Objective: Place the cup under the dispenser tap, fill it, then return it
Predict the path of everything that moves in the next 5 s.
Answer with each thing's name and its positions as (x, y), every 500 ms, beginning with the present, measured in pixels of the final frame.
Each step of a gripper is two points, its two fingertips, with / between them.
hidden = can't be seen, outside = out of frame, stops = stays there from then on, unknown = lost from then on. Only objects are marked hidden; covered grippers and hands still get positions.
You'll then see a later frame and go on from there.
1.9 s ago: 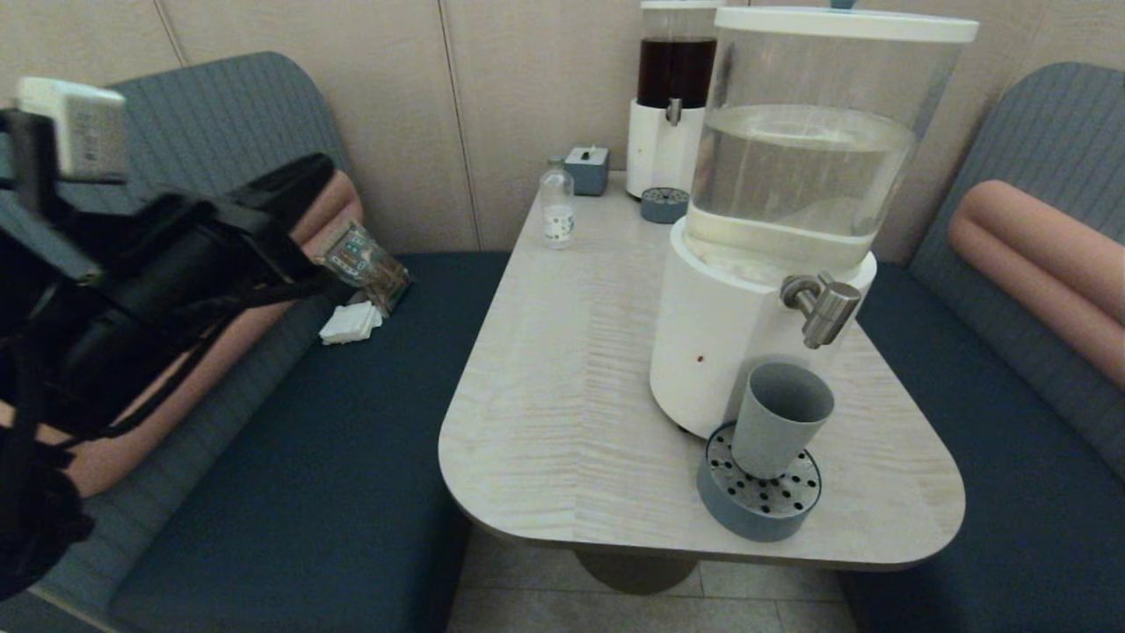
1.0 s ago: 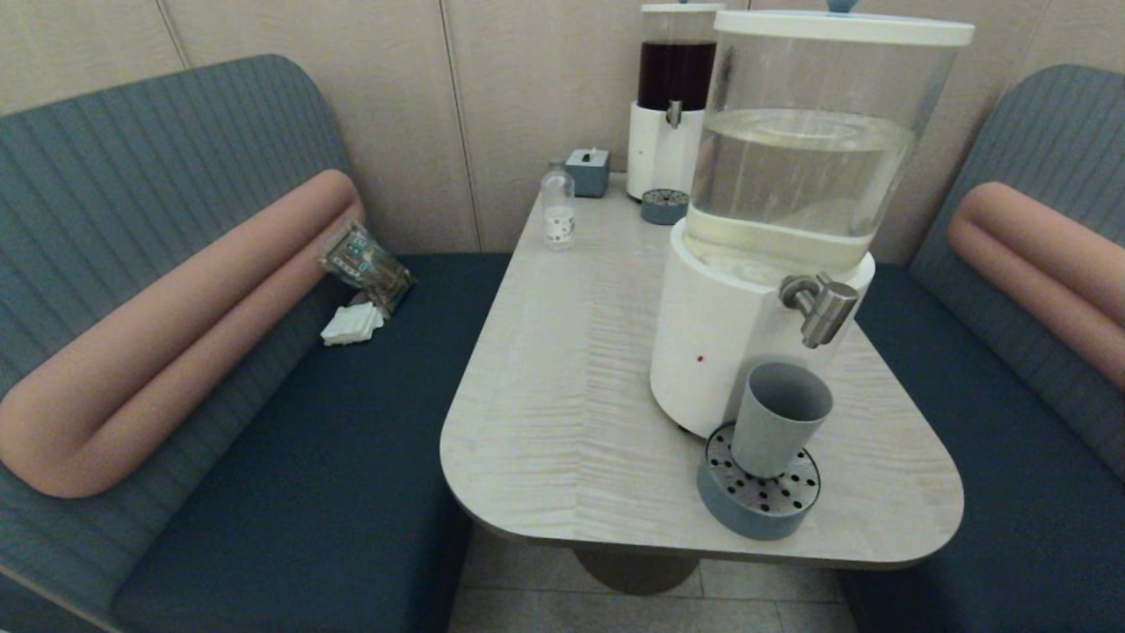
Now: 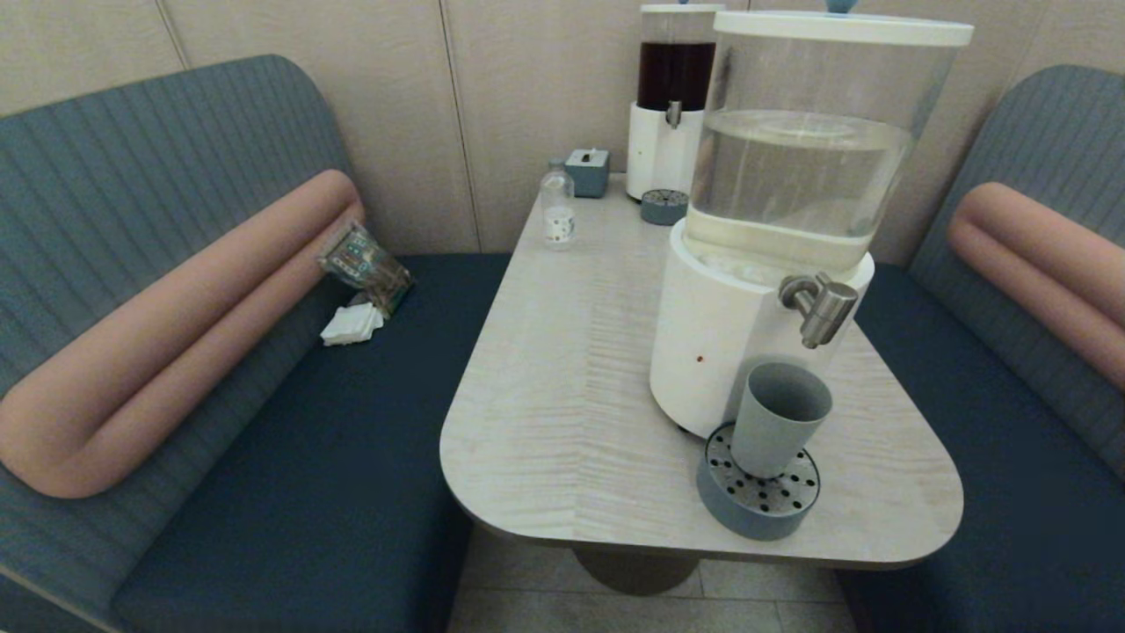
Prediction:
robot's left gripper: outside outside outside outside outside outside outside (311, 339)/(322, 407) (468, 355)/(471, 457) (584, 357)/(598, 453) (656, 360)/(691, 443)

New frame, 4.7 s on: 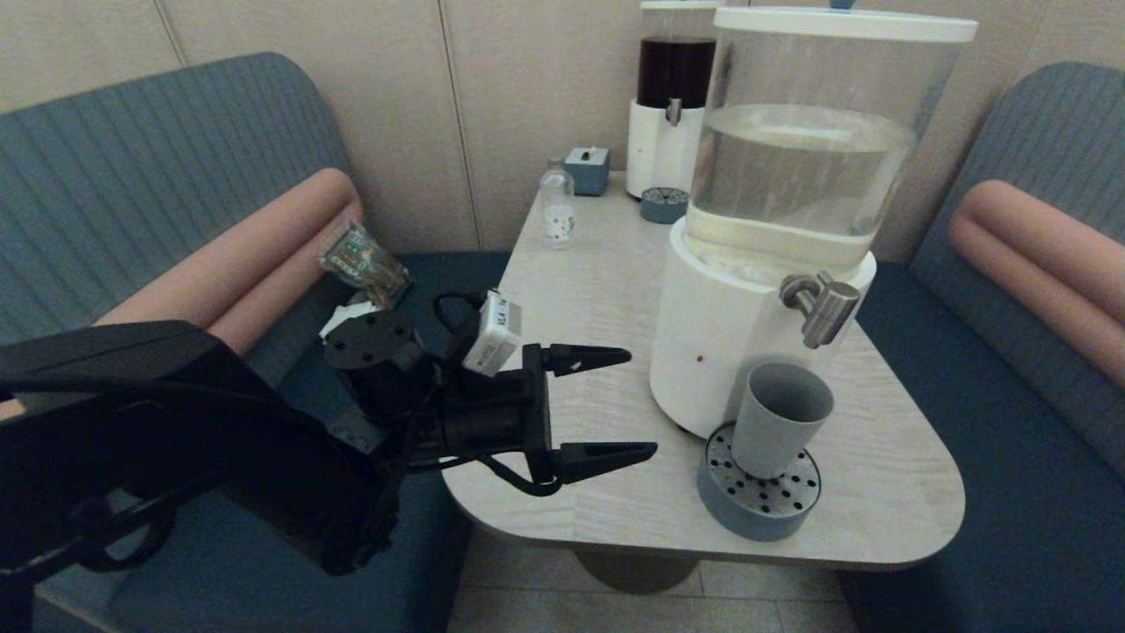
grey cup: (779, 418) (779, 418) (779, 418) (779, 419) (781, 421) (783, 423) (784, 426) (761, 425) (691, 413) (617, 382) (554, 335)
robot's left gripper: (624, 350)/(650, 438) (674, 364)/(712, 444) (704, 371)/(744, 449) (725, 370)/(768, 447) (743, 378)/(792, 454) (758, 390)/(807, 467) (770, 395)/(802, 441) (763, 413)/(794, 458) (725, 416)/(758, 462) (594, 355)/(622, 389) (555, 310)/(582, 337)

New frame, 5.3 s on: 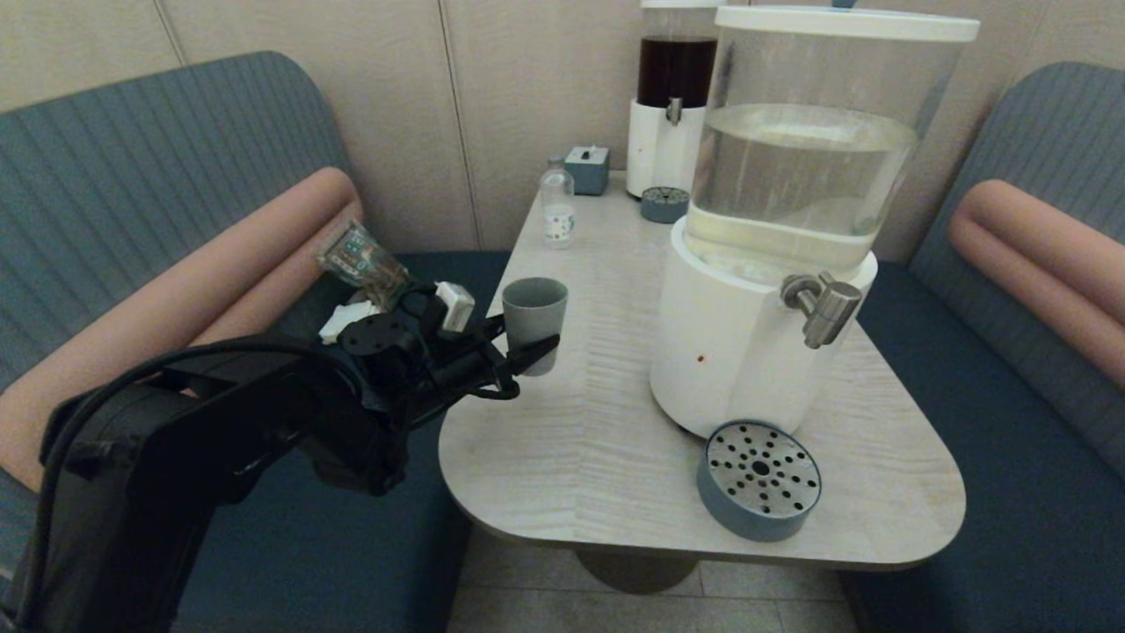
grey cup: (534, 325) (526, 343) stops
robot's left gripper: (530, 309)/(555, 332) (522, 334)/(545, 355) (518, 336)/(549, 363) (503, 348)/(541, 380) (451, 355)/(495, 388) (361, 382)/(407, 414) (215, 353)/(217, 354) outside outside outside outside

